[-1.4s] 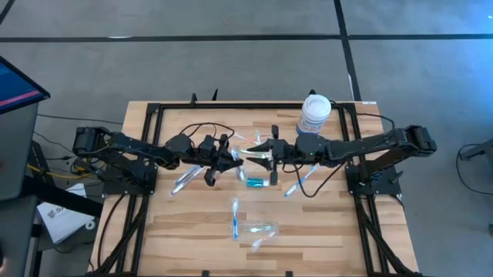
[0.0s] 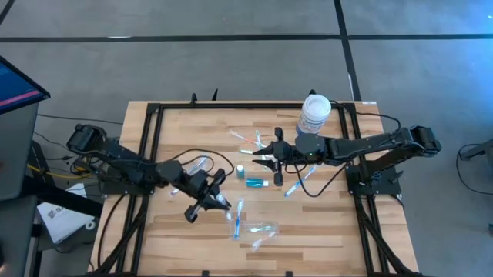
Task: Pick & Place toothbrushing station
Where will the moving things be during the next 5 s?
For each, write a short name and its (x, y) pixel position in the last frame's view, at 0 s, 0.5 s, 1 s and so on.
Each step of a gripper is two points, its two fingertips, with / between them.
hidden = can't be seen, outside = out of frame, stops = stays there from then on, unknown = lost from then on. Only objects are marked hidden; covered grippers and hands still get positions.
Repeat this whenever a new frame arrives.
wrapped purple toothbrush: (224, 205) (228, 211) (232, 217) stops
robot's left gripper: (230, 208)/(229, 209) (235, 219)/(234, 219) (239, 222)/(239, 223) (241, 220)/(241, 221) (241, 220)/(241, 221) (241, 218)/(241, 218) (241, 218)/(241, 219) (241, 217)/(241, 220) (241, 213)/(240, 223) (230, 202)/(228, 213) (219, 183)/(220, 192)
robot's right gripper: (253, 160)/(253, 155) (255, 157)/(256, 151) (260, 152)/(261, 147) (261, 147)/(262, 142) stops

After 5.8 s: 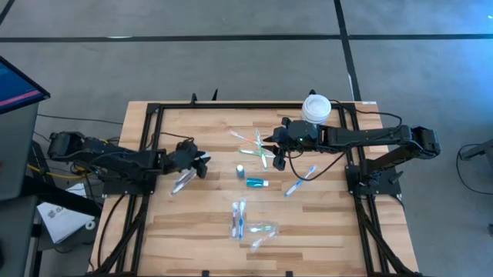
wrapped light blue toothbrush: (192, 168) (192, 168) (192, 168) (192, 168) (191, 167) (193, 163) (201, 154) (210, 154) (219, 153) (228, 151) (234, 149)
robot's left gripper: (205, 153)/(210, 157) (200, 152)/(205, 156) (197, 155)/(202, 159) (196, 160)/(200, 164) (194, 161)/(197, 164) (198, 158)/(198, 158) (206, 149)/(206, 149) (215, 148)/(215, 148) (225, 149)/(225, 149) (237, 149)/(237, 149) (236, 149)/(236, 149)
robot's right gripper: (262, 146)/(263, 141) (262, 146)/(263, 141) (262, 146)/(263, 141) (262, 146)/(263, 141) (262, 146)/(263, 141) (262, 146)/(263, 141) (262, 146)/(263, 141) (255, 146)/(256, 141) (249, 150)/(250, 145) (243, 150)/(243, 145) (242, 148)/(243, 142)

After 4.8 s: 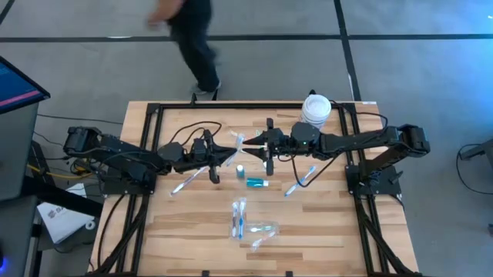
wrapped light blue toothbrush: (234, 150) (234, 148) (243, 152) (243, 152) (250, 149) (262, 175) (273, 207) (277, 216) (277, 218) (276, 220) (274, 222)
robot's left gripper: (237, 149)/(237, 149) (236, 148)/(236, 148) (246, 150)/(246, 150) (246, 150)/(246, 150) (236, 148)/(237, 152) (225, 152)/(226, 157) stops
robot's right gripper: (243, 149)/(243, 143) (242, 148)/(243, 142) (242, 147)/(243, 142) (242, 147)/(243, 145) (249, 145)/(249, 145) (259, 174)/(259, 174) (271, 209)/(271, 209) (275, 214)/(275, 214) (274, 216)/(274, 216) (272, 221)/(272, 219) (273, 222)/(273, 219)

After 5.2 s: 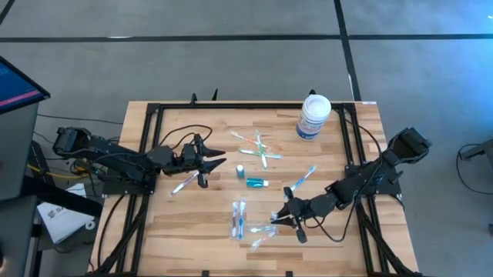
wrapped light blue toothbrush: (273, 223) (275, 225) (276, 228) (276, 231) (276, 236) stops
robot's right gripper: (271, 223)/(271, 221) (274, 228)/(273, 226) (275, 234)/(271, 224) (276, 236)/(271, 224) (280, 221)/(275, 210) (272, 196)/(271, 190) (274, 190)/(273, 182) (270, 188)/(270, 181) stops

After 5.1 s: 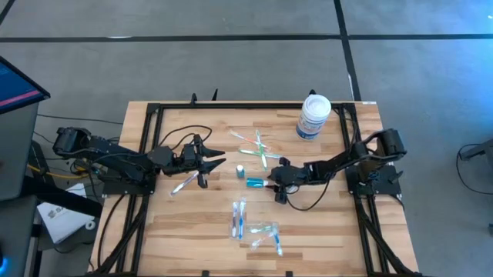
robot's right gripper: (266, 186)/(267, 178) (266, 186)/(267, 179) (266, 186)/(267, 179) (265, 187)/(266, 180) (266, 185)/(266, 180) (264, 185)/(264, 184) (262, 187)/(262, 183) (260, 190)/(261, 181) (261, 189)/(262, 180) (260, 191)/(261, 183) (256, 192)/(257, 184)

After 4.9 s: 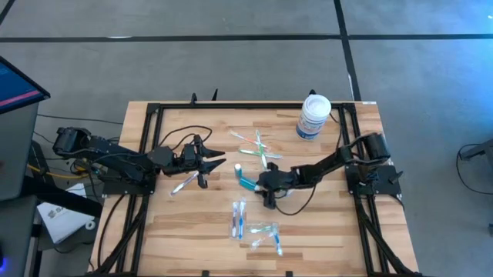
small teal mouthwash bottle: (250, 185) (248, 185) (250, 185) (250, 180) (250, 175) (249, 177) (248, 178) (246, 178) stops
robot's left gripper: (225, 154)/(226, 159) (225, 154)/(226, 159) (225, 154)/(226, 159) (226, 155)/(227, 160) (238, 154)/(237, 157) (250, 160)/(249, 161) (250, 165)/(249, 167) (248, 171)/(247, 173) (246, 175)/(245, 176) (244, 181)/(242, 182) (241, 183)/(238, 185)
robot's right gripper: (256, 192)/(257, 184) (258, 190)/(258, 185) (259, 189)/(260, 185) (262, 183)/(262, 179) (259, 179)/(259, 174) (259, 179)/(259, 174) (259, 180)/(259, 176) (256, 180)/(255, 175) (252, 180)/(250, 175) stops

